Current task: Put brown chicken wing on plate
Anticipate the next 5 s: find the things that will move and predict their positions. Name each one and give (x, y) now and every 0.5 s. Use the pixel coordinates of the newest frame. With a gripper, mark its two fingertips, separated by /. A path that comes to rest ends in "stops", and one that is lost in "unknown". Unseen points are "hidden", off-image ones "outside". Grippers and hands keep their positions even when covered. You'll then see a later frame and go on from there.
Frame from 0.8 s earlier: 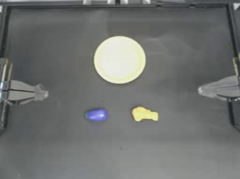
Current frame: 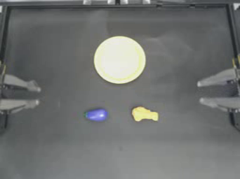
brown chicken wing: (144, 114) (144, 114) (144, 114) (144, 114) (144, 114) (144, 114) (144, 114) (144, 114) (144, 114) (142, 105) (134, 75)
robot's left gripper: (37, 86)/(32, 111) (42, 80)/(38, 113) (47, 77)/(45, 109) stops
robot's right gripper: (201, 105)/(197, 79) (191, 105)/(188, 73) (165, 103)/(166, 75) (149, 113)/(149, 86) (144, 118)/(144, 92) (140, 121)/(140, 96) (139, 123)/(139, 99) (136, 125)/(137, 101) (139, 124)/(139, 106) (135, 114)/(136, 95) (128, 83)/(130, 64)

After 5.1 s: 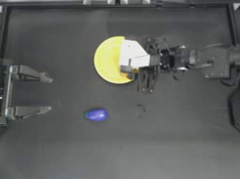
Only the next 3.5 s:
brown chicken wing: (132, 69) (123, 54) (121, 56) (119, 58) (116, 63) (116, 65) stops
robot's right gripper: (126, 78)/(129, 58) (118, 59)/(123, 41) (113, 61)/(117, 44) (113, 63)/(115, 46) (111, 65)/(116, 44) (109, 64)/(114, 41) (117, 73)/(121, 46) (136, 87)/(139, 58)

